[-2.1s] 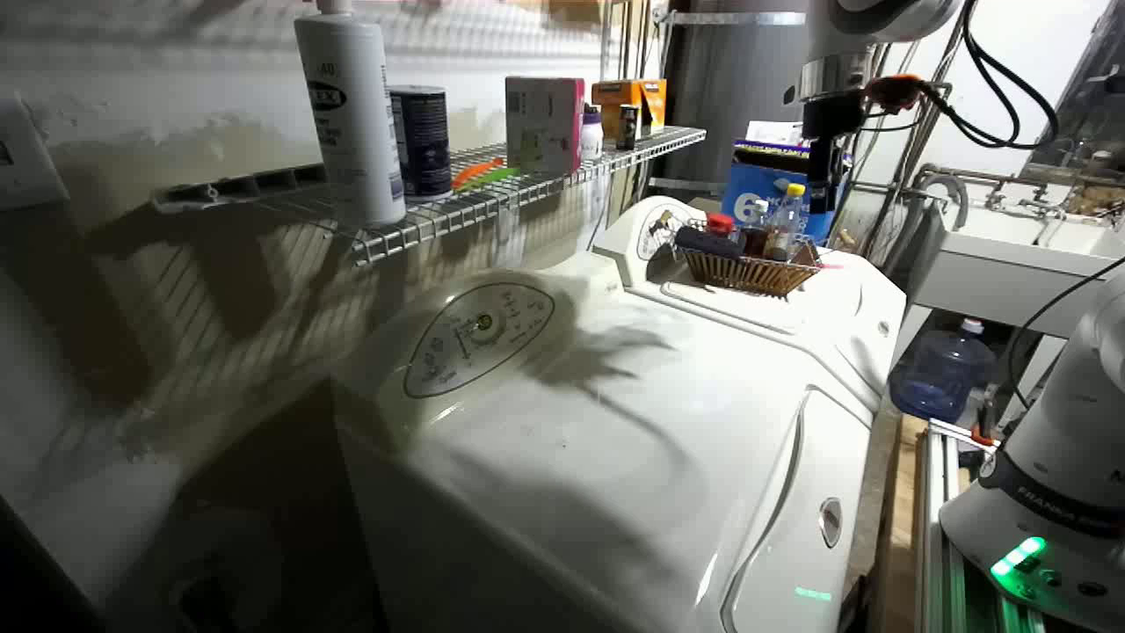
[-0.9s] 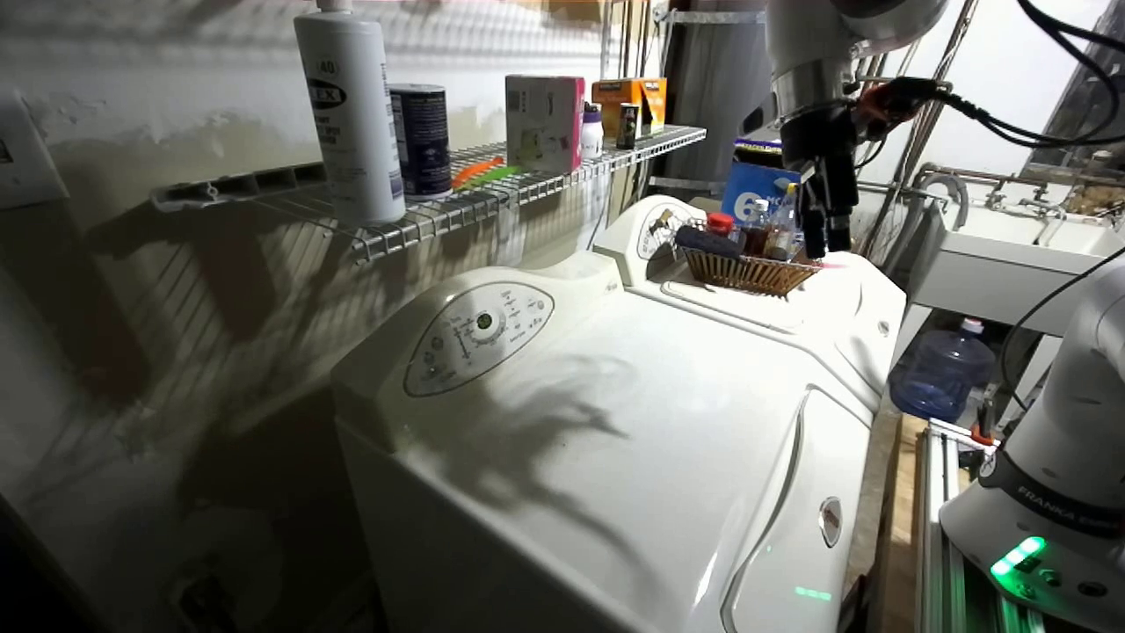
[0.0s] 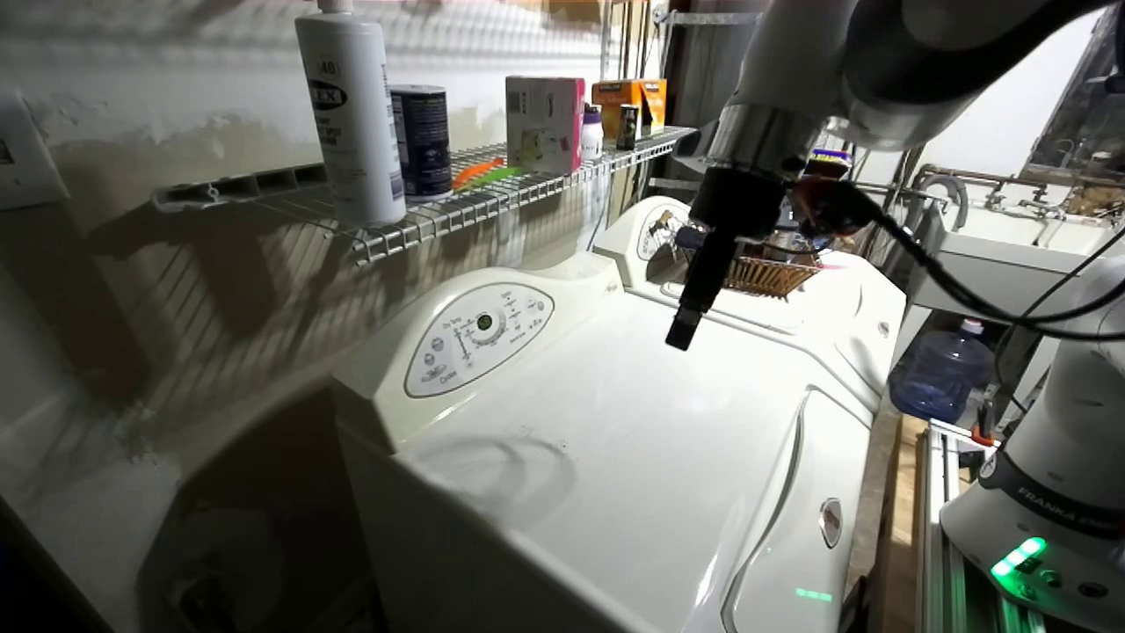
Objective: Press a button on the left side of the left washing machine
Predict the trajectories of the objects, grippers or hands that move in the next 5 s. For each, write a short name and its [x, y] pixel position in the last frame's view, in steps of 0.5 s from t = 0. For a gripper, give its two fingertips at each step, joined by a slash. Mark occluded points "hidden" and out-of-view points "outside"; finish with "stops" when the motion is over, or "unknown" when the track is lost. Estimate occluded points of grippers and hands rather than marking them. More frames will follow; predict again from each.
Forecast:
gripper: [682, 331]/[679, 343] [639, 371]/[620, 392] [636, 368]/[617, 389] [595, 398]/[573, 422] [503, 418]/[477, 431] [456, 396]/[450, 398] [442, 387]/[442, 387] [434, 388]/[434, 388] stops

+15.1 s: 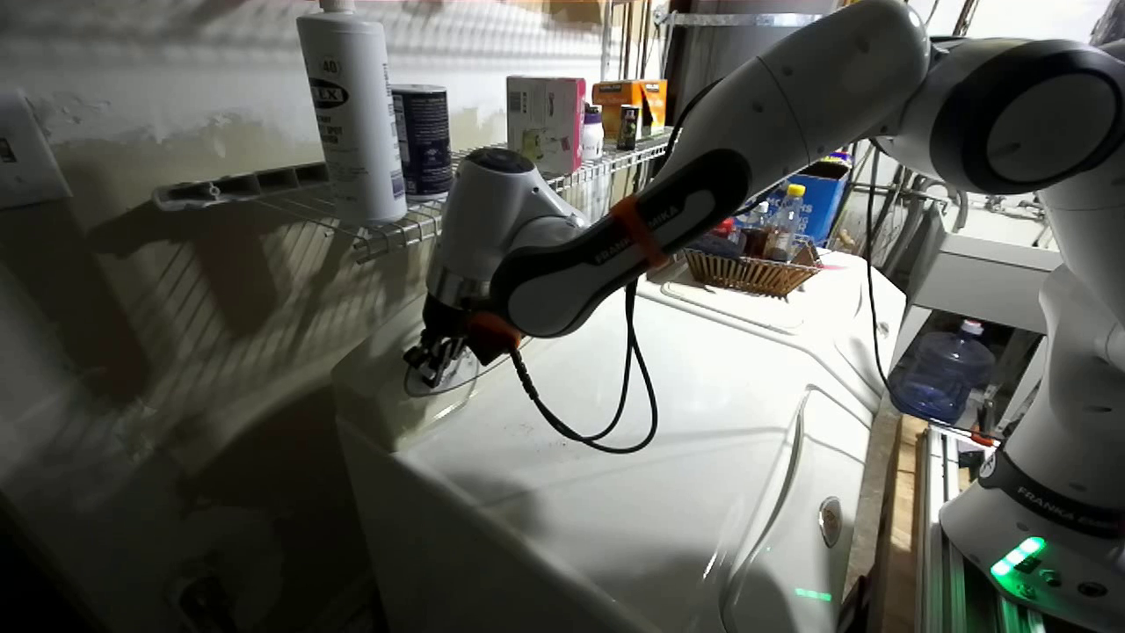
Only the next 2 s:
gripper: [431, 381]/[430, 382] [447, 380]/[447, 380] [527, 364]/[522, 369] [596, 325]/[567, 346] [653, 255]/[608, 277]

